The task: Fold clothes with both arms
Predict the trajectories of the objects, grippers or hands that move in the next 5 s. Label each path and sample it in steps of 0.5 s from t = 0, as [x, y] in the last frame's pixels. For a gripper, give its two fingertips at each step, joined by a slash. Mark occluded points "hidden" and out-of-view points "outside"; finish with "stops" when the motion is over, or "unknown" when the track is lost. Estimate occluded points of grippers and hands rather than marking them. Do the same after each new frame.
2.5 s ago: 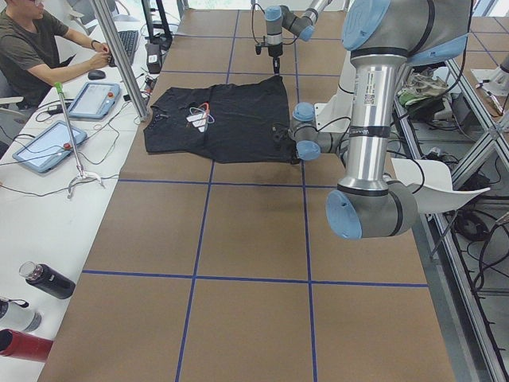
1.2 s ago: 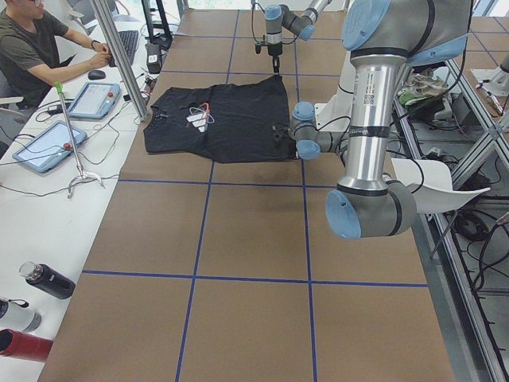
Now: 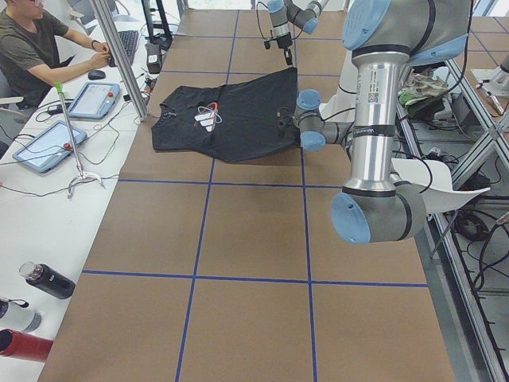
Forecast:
black printed T-shirt: [231, 119] [246, 116] [252, 116] [253, 117] [243, 116] [234, 115] [228, 113] [225, 112] stops
robot's left gripper: [297, 142]/[297, 142] [306, 148]/[306, 147] [319, 147]/[319, 146] [315, 144]/[315, 143] [293, 133]/[293, 132] [263, 134]/[263, 133] [232, 126]/[232, 125] [209, 119]/[209, 119] [197, 122]/[197, 121] [193, 125]/[193, 124] [198, 119]/[198, 118]
robot's right gripper: [296, 70]/[296, 70] [312, 64]/[312, 64] [322, 65]/[322, 65] [312, 70]/[312, 69] [287, 67]/[287, 67] [269, 57]/[269, 57] [255, 52]/[255, 52] [239, 52]/[239, 52] [233, 51]/[233, 51] [227, 55]/[227, 55] [223, 58]/[223, 58]

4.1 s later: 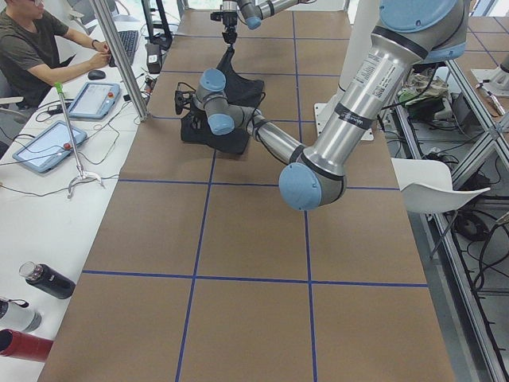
robot's left gripper: [194, 124]/[194, 123] [195, 122]/[195, 122] [198, 119]/[198, 119] [196, 120]/[196, 119] [189, 126]/[189, 125] [185, 131]/[185, 130] [184, 136]/[184, 135] [183, 130]/[183, 129] [182, 128]/[182, 126] [180, 132]/[179, 117] [186, 124]/[184, 106]
robot's right gripper: [231, 52]/[231, 52] [226, 57]/[226, 57] [222, 59]/[222, 59] [218, 58]/[218, 58] [215, 59]/[215, 59] [215, 60]/[215, 60] [215, 61]/[215, 61] [214, 61]/[214, 61] [210, 61]/[215, 60] [207, 58]/[216, 57] [222, 67]/[230, 65]

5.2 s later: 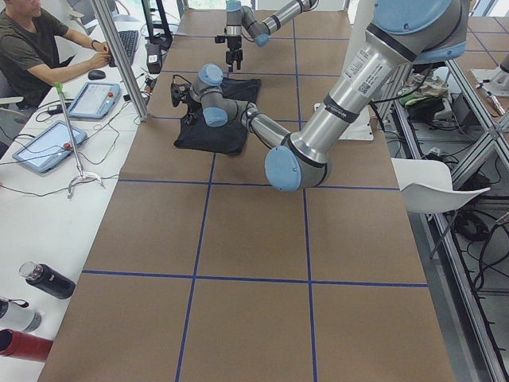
black printed T-shirt: [220, 115] [220, 115] [220, 115] [220, 115] [220, 115] [220, 115] [226, 116] [238, 117] [251, 117] [258, 118] [259, 117]
robot's left gripper: [187, 122]/[185, 103] [188, 120]/[186, 102] [188, 118]/[187, 99] [189, 119]/[187, 100] [189, 118]/[187, 99] [189, 118]/[187, 99] [190, 117]/[188, 98] [192, 116]/[191, 97] [197, 113]/[195, 94] [198, 114]/[197, 94] [209, 128]/[206, 109]
robot's right gripper: [234, 73]/[241, 70] [247, 79]/[253, 75] [253, 83]/[258, 79] [254, 84]/[259, 81] [255, 85]/[259, 82] [260, 84]/[260, 84] [273, 83]/[273, 82] [299, 90]/[299, 90] [315, 95]/[315, 94] [313, 94]/[315, 92] [288, 84]/[293, 82]

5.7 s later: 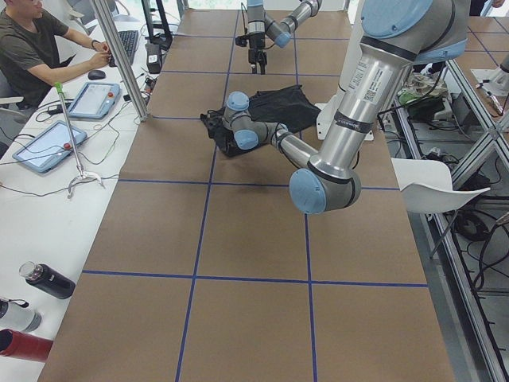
black printed T-shirt: [259, 117] [259, 117] [259, 117] [258, 117] [255, 117] [248, 119] [241, 122] [237, 124] stops
robot's left gripper: [227, 153]/[224, 136] [230, 158]/[227, 143] [233, 155]/[231, 147] [232, 147]/[232, 146] [220, 142]/[220, 142] [202, 137]/[202, 136] [187, 133]/[187, 132] [186, 133]/[185, 131] [182, 135]/[181, 128] [183, 135]/[183, 117] [196, 135]/[196, 116]
robot's right gripper: [256, 74]/[263, 75] [251, 71]/[259, 72] [251, 70]/[258, 72] [249, 68]/[257, 70] [248, 67]/[256, 69] [246, 66]/[255, 68] [246, 66]/[254, 68] [245, 65]/[253, 67] [243, 63]/[250, 65] [239, 60]/[243, 61] [239, 72]/[241, 67]

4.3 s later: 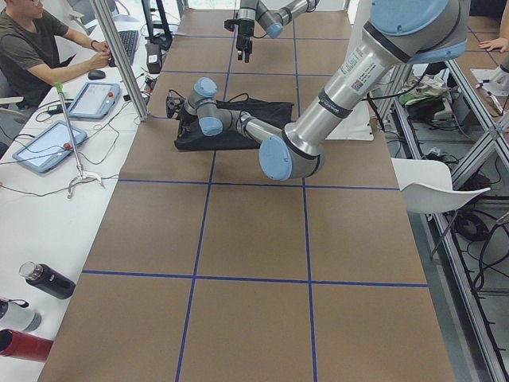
robot's left gripper: [180, 135]/[179, 121] [192, 135]/[192, 117] [199, 134]/[200, 116] [201, 131]/[202, 112] [202, 130]/[203, 111] [202, 130]/[203, 111] [203, 133]/[204, 114] stops
robot's right gripper: [241, 60]/[247, 62] [237, 66]/[240, 64] [248, 82]/[247, 74] [265, 95]/[260, 85] [274, 101]/[268, 92] [277, 104]/[270, 94] [279, 106]/[272, 96] stops

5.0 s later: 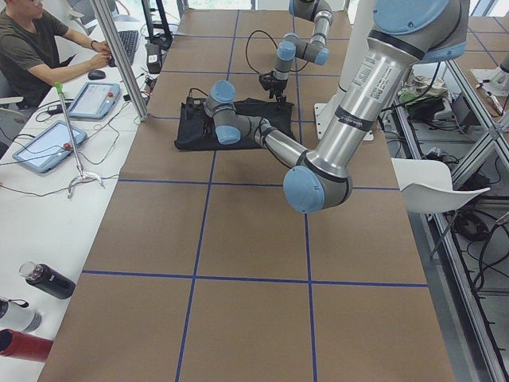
robot's right gripper: [279, 109]/[272, 99] [278, 109]/[271, 98] [276, 107]/[270, 97] [274, 105]/[268, 94] [272, 102]/[266, 91] [271, 99]/[265, 88] [270, 96]/[264, 86] [270, 92]/[264, 82] [266, 92]/[260, 82] [259, 99]/[253, 88] [251, 105]/[245, 93]

